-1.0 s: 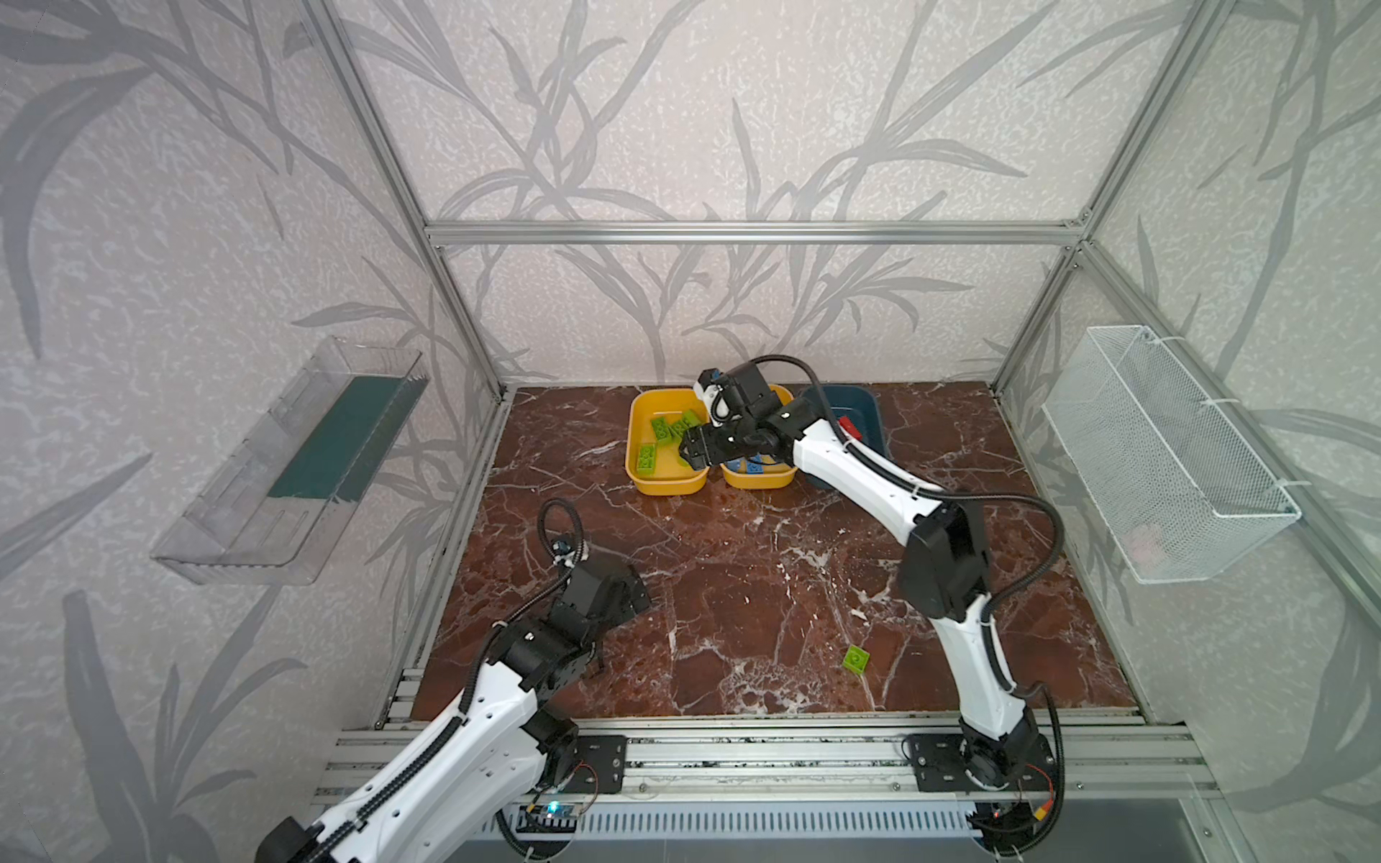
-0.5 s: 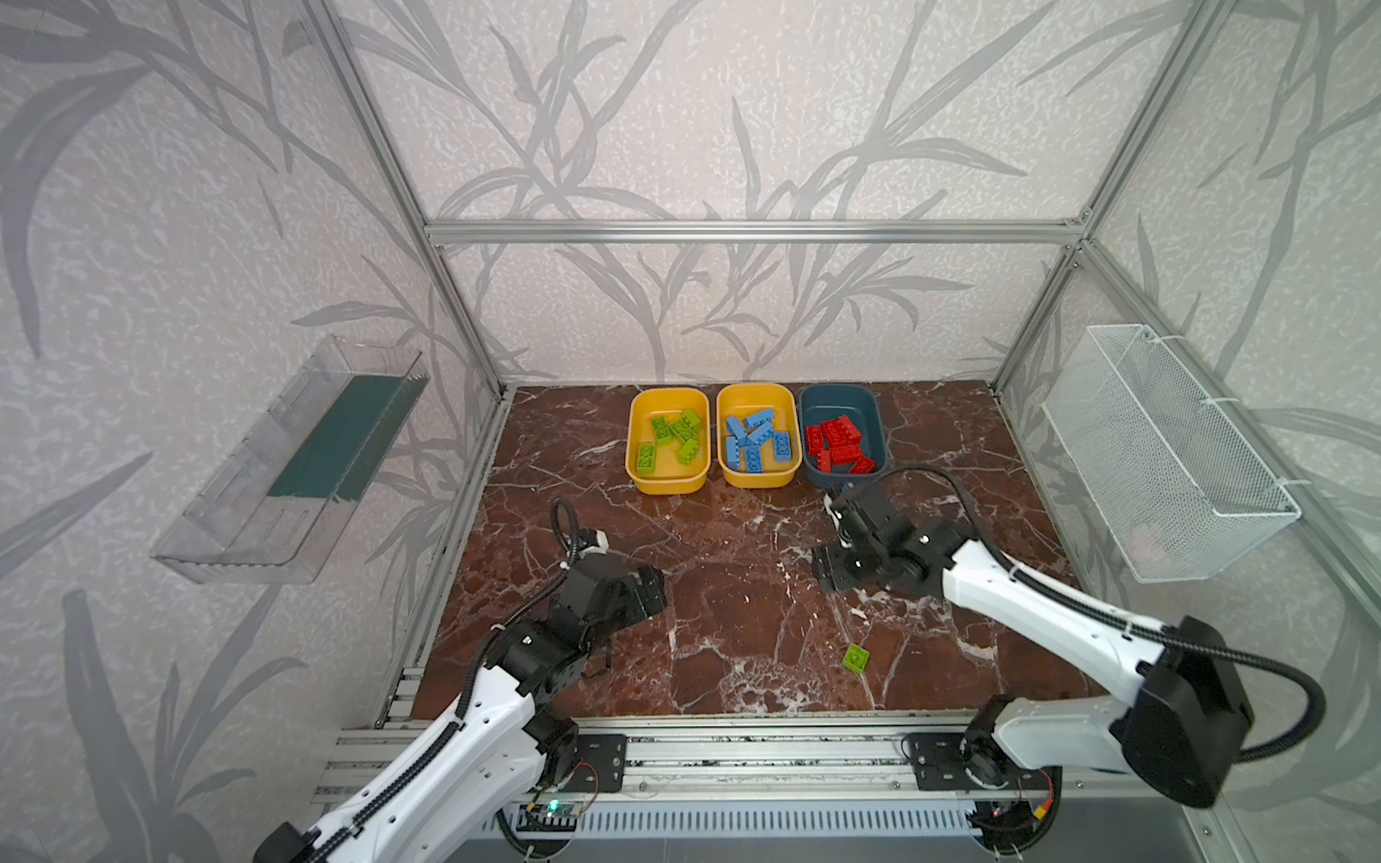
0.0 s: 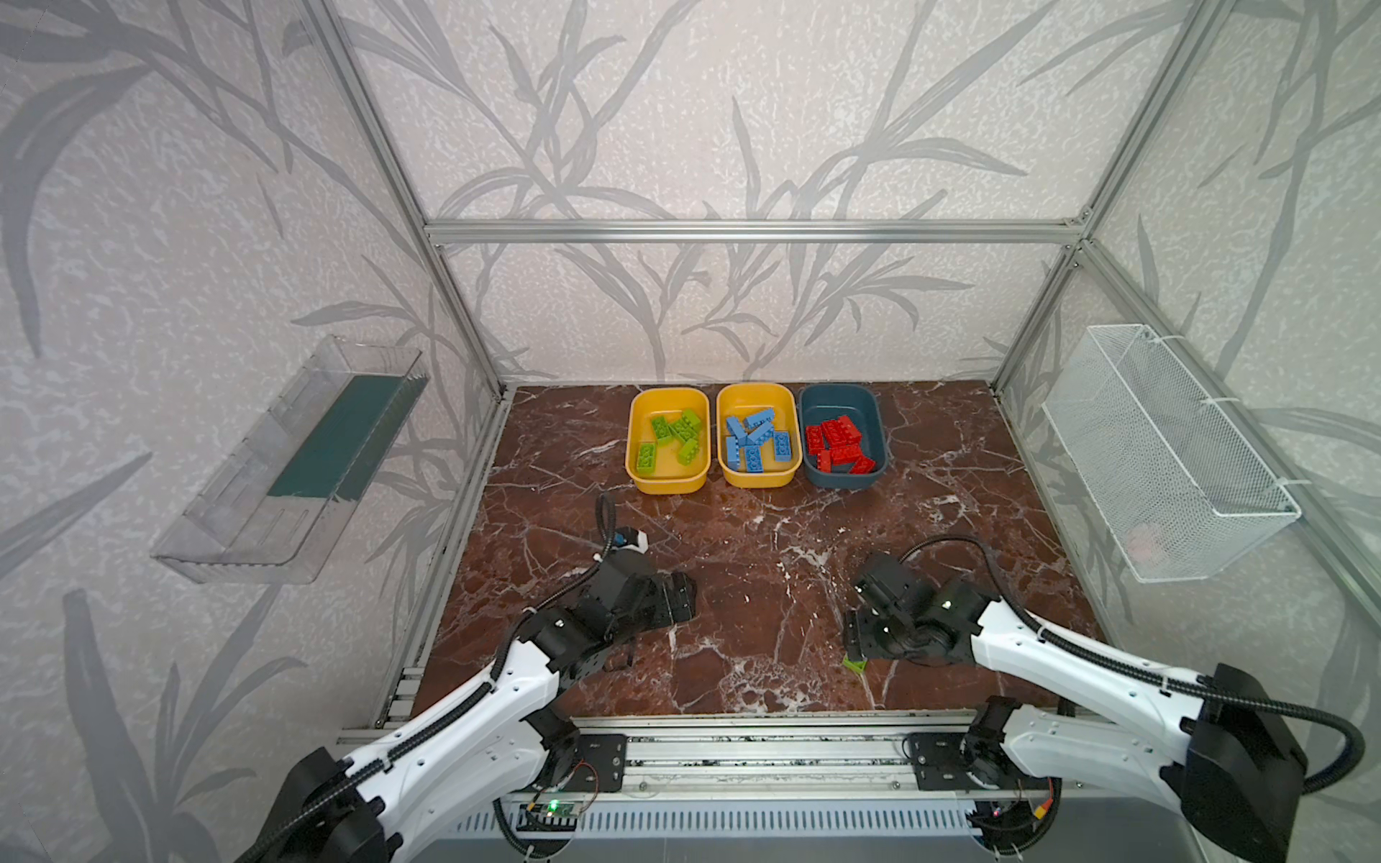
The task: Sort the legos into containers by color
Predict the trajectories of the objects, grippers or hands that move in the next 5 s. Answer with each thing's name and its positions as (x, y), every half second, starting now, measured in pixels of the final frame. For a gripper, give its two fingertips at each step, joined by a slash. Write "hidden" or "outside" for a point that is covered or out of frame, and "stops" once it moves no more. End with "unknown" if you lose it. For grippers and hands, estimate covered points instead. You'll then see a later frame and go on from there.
small green lego brick: (857, 658) hidden (857, 658) hidden hidden (673, 468) stops
robot's left gripper: (644, 597)/(694, 587) (648, 596)/(699, 587) (644, 596)/(695, 586) (630, 597)/(682, 585) (596, 594)/(651, 577) (577, 576)/(633, 555) (586, 533)/(644, 521) (553, 500)/(611, 490) (535, 513)/(590, 503) stops
robot's right gripper: (844, 641)/(887, 640) (842, 652)/(877, 658) (836, 648)/(855, 651) (750, 544)/(767, 545) (660, 443)/(675, 441) (660, 454)/(702, 445) (761, 494)/(807, 469) (835, 536)/(888, 512) (893, 518)/(952, 512) (892, 517)/(945, 514) (890, 499)/(943, 496)

